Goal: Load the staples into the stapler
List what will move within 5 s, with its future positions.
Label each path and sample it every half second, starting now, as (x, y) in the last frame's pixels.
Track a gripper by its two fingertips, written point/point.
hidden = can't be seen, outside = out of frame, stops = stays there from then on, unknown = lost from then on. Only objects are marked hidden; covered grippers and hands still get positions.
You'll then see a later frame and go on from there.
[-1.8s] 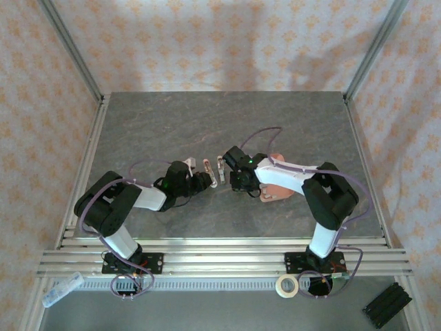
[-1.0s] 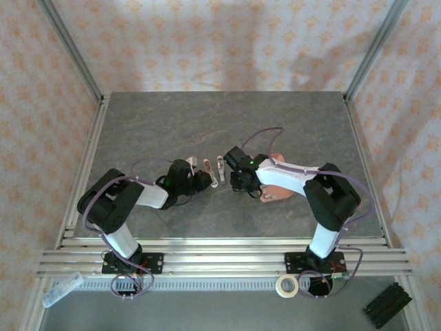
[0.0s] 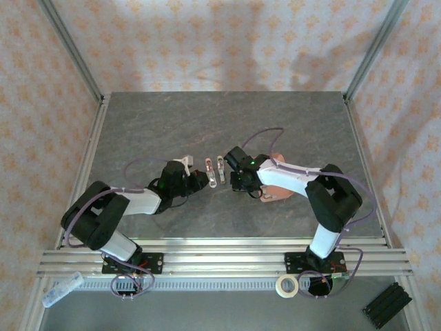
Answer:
pink mini stapler: (210, 173) (210, 173) (210, 173) (210, 173) (210, 173) (207, 174) (204, 175) (187, 174) (155, 171) (172, 174) (199, 180)
robot's left gripper: (208, 178)/(209, 177) (202, 180)/(205, 179) (199, 179)/(207, 176) (201, 163)/(212, 163) (204, 165)/(213, 166) (207, 166)/(213, 168) (209, 167)/(211, 168) (190, 166)/(193, 167) (163, 162)/(164, 165) (175, 164)/(178, 166) (198, 176)/(200, 177)
robot's right gripper: (238, 186)/(243, 186) (237, 188)/(243, 188) (237, 189)/(244, 188) (235, 177)/(243, 177) (235, 177)/(243, 177) (236, 177)/(243, 176) (236, 176)/(243, 176) (235, 174)/(242, 173) (238, 173)/(246, 173) (237, 175)/(245, 174) (242, 174)/(250, 174)

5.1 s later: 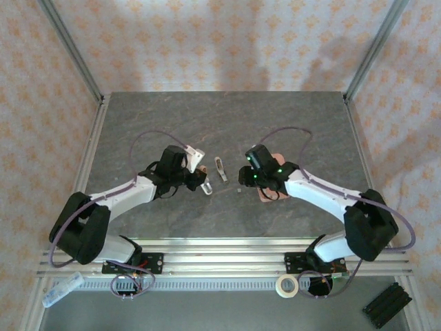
robot's left gripper: (204, 173)/(206, 175) (211, 175)/(212, 176) (209, 178)/(211, 180) (209, 179)/(211, 180) (209, 179)/(211, 180) (208, 178)/(212, 181) (201, 171)/(213, 179) (169, 166)/(189, 167) (155, 175)/(177, 172) stops
robot's right gripper: (243, 176)/(251, 177) (240, 182)/(248, 182) (236, 188)/(244, 187) (238, 190)/(244, 190) (239, 190)/(244, 190) (240, 189)/(243, 189) (236, 182)/(239, 181) (220, 181)/(223, 180) (217, 186)/(220, 185) (215, 189)/(217, 188) (213, 190)/(216, 189)

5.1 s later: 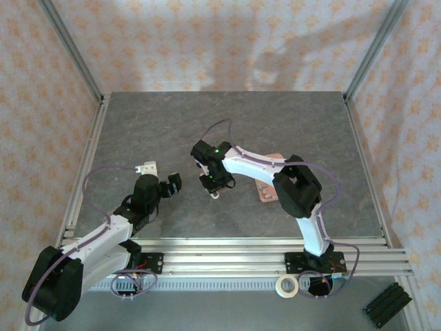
robot's left gripper: (153, 177)/(175, 174) (153, 178)/(175, 175) (153, 178)/(175, 174) (153, 178)/(175, 175) (153, 177)/(175, 175) (153, 177)/(175, 175) (164, 178)/(184, 178) (185, 169)/(202, 171) (189, 165)/(205, 168) (182, 163)/(200, 165) (181, 164)/(199, 165)
robot's right gripper: (213, 190)/(215, 188) (214, 192)/(216, 190) (213, 192)/(216, 190) (213, 192)/(216, 190) (213, 192)/(216, 190) (212, 192)/(216, 190) (213, 182)/(220, 179) (223, 186)/(230, 185) (215, 186)/(219, 185) (213, 189)/(217, 189) (213, 190)/(215, 190)

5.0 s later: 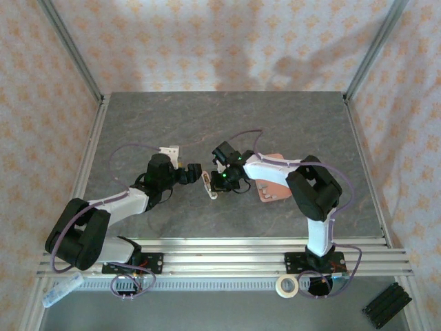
robot's left gripper: (181, 164)/(199, 165) (186, 166)/(203, 168) (197, 166)/(212, 168) (208, 171)/(219, 174) (213, 181)/(224, 188) (187, 167)/(203, 171) (183, 169)/(199, 171) (188, 163)/(205, 165) (210, 147)/(224, 148) (226, 156)/(238, 159) (225, 164)/(237, 168)
robot's right gripper: (213, 190)/(215, 190) (212, 190)/(216, 190) (219, 185)/(224, 185) (226, 183)/(231, 183) (225, 183)/(232, 184) (213, 181)/(220, 181) (215, 190)/(216, 190) (212, 184)/(219, 184) (230, 174)/(238, 174) (241, 172)/(249, 174) (241, 174)/(249, 176)

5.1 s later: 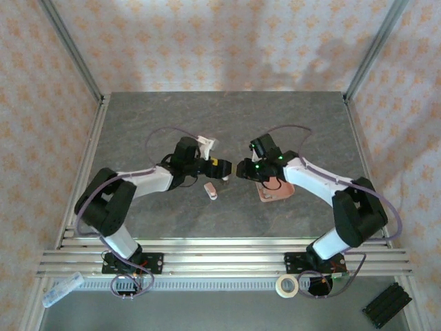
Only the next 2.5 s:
robot's left gripper: (220, 162)/(233, 166) (197, 158)/(213, 159) (180, 152)/(201, 153) (136, 148)/(162, 146) (126, 165)/(150, 161) (127, 155)/(151, 151)
robot's right gripper: (239, 173)/(247, 175) (226, 175)/(229, 175) (229, 167)/(242, 169) (287, 153)/(311, 159) (298, 154)/(321, 160) (298, 153)/(320, 158)

